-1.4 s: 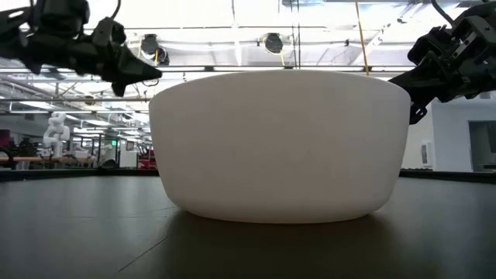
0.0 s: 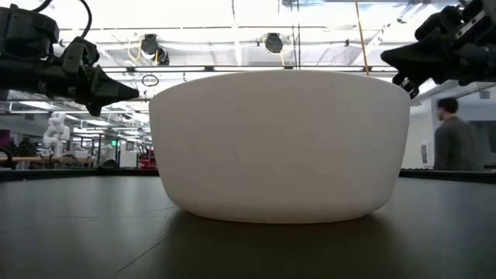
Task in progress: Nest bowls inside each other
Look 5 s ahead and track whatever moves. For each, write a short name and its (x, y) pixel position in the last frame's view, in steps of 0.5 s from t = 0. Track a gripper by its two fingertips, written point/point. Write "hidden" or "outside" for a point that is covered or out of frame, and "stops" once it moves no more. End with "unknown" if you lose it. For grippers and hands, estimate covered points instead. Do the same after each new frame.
white bowl: (279, 146) (279, 146) (279, 146) (279, 146) (279, 146) (284, 141) (310, 116) (336, 91) (353, 62) (366, 37) (384, 60)
right gripper: (381, 55)/(382, 58) (369, 60)/(374, 71) (358, 66)/(367, 83) (344, 81)/(359, 102) (327, 127)/(353, 142) (331, 136)/(355, 148) (350, 120)/(366, 134) (368, 104)/(378, 119) (386, 82)/(390, 98) (396, 60)/(399, 77) (399, 85)/(398, 98)

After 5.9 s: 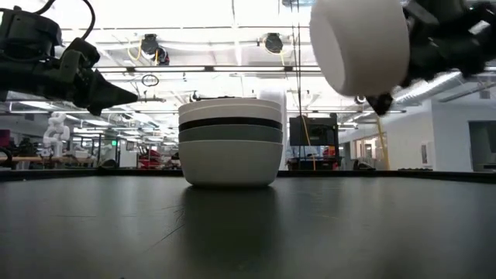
white bowl: (360, 43) (288, 29) (251, 42) (242, 67) (257, 98) (261, 98) (266, 98) (268, 97) (263, 96) (258, 96) (258, 96)
stack of white, grey and black bowls: (230, 143) (230, 143) (230, 143) (230, 143) (255, 138) (259, 137) (263, 136) (266, 135) (262, 134) (257, 135) (257, 135)
left gripper: (138, 96)/(136, 99) (137, 99)/(136, 103) (137, 102)/(136, 105) (136, 104)/(135, 108) stops
right gripper: (360, 68)/(360, 78) (295, 56)/(296, 64) (260, 64)/(262, 72) (260, 86)/(263, 93) (267, 109)/(271, 114) (270, 108)/(274, 113) (273, 107)/(277, 113) (274, 107)/(278, 113) (265, 103)/(270, 109) (255, 89)/(264, 97) (252, 80)/(262, 91)

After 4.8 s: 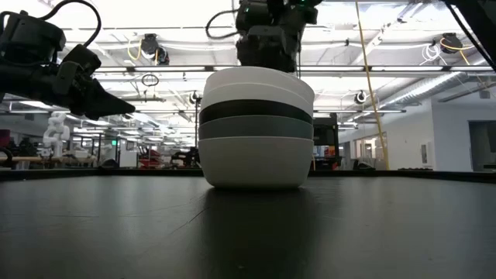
right gripper: (256, 81)/(264, 90) (247, 80)/(257, 92) (237, 80)/(251, 93) (234, 81)/(248, 96) (236, 84)/(251, 98) (238, 86)/(252, 101) (232, 74)/(244, 91) (214, 36)/(221, 57) (221, 49)/(233, 66) (230, 63)/(246, 78) (234, 70)/(252, 82)

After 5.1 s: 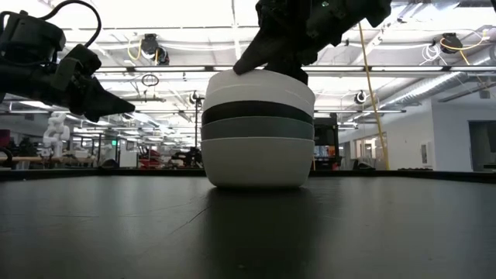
left gripper: (136, 107)/(134, 110) (134, 102)/(133, 106) (135, 89)/(133, 93) (131, 83)/(129, 87) (126, 59)/(125, 64) (124, 52)/(123, 57) (124, 67)/(122, 71) (129, 89)/(128, 93) (133, 91)/(131, 95) (126, 61)/(125, 67) (127, 69)/(125, 74)
right gripper: (235, 72)/(253, 82) (236, 48)/(243, 66) (281, 31)/(282, 50) (340, 45)/(341, 54) (371, 66)/(373, 69) (374, 80)/(376, 83) (371, 88)/(374, 92) (369, 82)/(371, 86) (370, 88)/(373, 91) (372, 83)/(374, 87) (381, 77)/(383, 81)

